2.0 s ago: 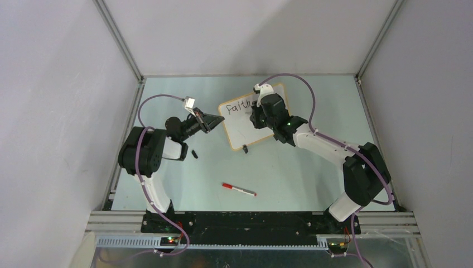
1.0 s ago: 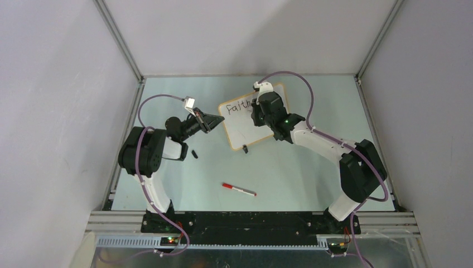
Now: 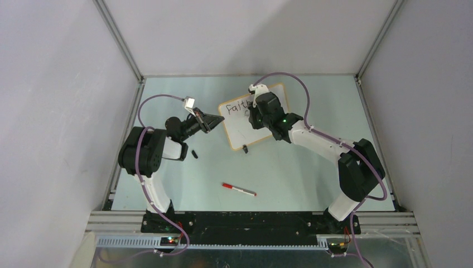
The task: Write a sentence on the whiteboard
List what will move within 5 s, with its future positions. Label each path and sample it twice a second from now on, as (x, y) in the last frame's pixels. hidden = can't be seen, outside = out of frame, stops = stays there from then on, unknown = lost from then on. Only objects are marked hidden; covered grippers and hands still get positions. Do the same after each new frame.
black marker: (254, 114) (255, 113) (255, 112) (256, 110) (255, 113) (254, 115) (253, 116) (256, 115) (263, 110) stops

